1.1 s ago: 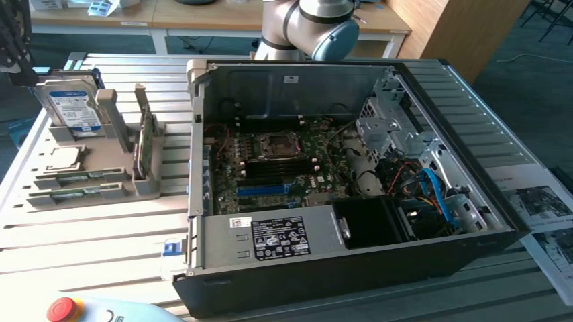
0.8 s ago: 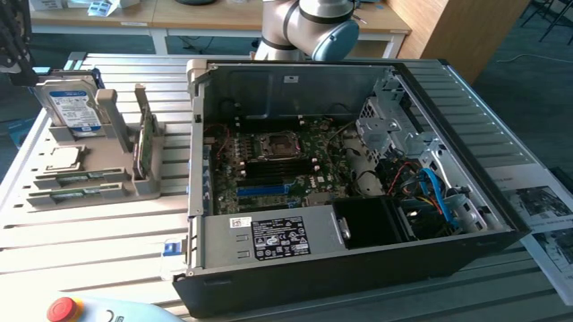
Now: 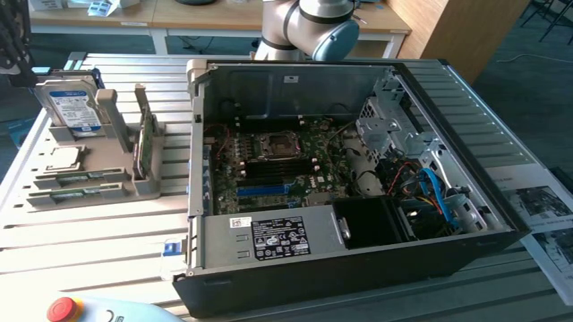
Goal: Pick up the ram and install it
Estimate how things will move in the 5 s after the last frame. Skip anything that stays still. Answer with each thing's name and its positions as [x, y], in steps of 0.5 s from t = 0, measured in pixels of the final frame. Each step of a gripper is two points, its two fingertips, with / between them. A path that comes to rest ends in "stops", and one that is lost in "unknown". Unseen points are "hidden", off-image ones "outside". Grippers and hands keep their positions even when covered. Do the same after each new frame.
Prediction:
gripper: [30, 88]/[29, 88] [29, 90]/[29, 90] [28, 91]/[28, 91] [27, 94]/[27, 94] [25, 96]/[25, 96] [24, 99]/[24, 99] [24, 100]/[24, 100] [25, 102]/[25, 102] [27, 105]/[27, 105] [29, 108]/[29, 108] [31, 111]/[31, 111]

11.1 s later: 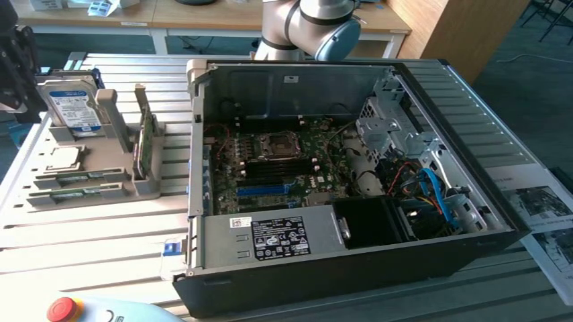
gripper: [40, 114]/[35, 124] [41, 116]/[36, 126] [43, 118]/[38, 129] [44, 121]/[39, 131] [45, 124]/[40, 134] [46, 126]/[41, 136] [46, 126]/[41, 136] [47, 127]/[42, 137] [48, 128]/[43, 138] stops

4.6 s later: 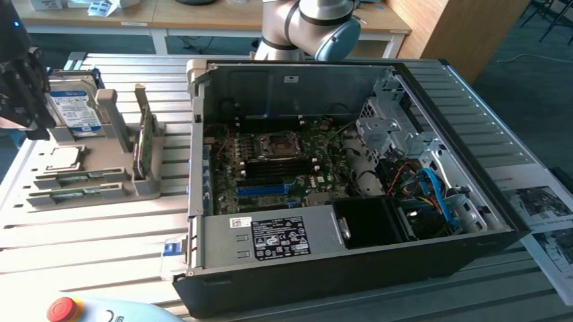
gripper: [49, 130]/[44, 140] [50, 132]/[45, 142] [51, 135]/[46, 145] [53, 137]/[48, 147] [54, 140]/[50, 150] [56, 142]/[51, 152] [57, 145]/[53, 155] [59, 148]/[54, 158] [60, 151]/[56, 160] [61, 153]/[57, 163] [62, 155]/[58, 165]

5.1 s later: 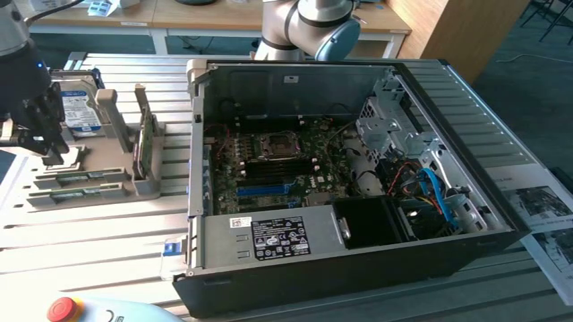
gripper: [62, 155]/[58, 165] [63, 157]/[59, 167] [64, 159]/[60, 169] [65, 161]/[61, 171] [66, 163]/[62, 172] [67, 165]/[63, 174] [68, 167]/[64, 176] [70, 169]/[65, 179] [71, 171]/[67, 181] stops

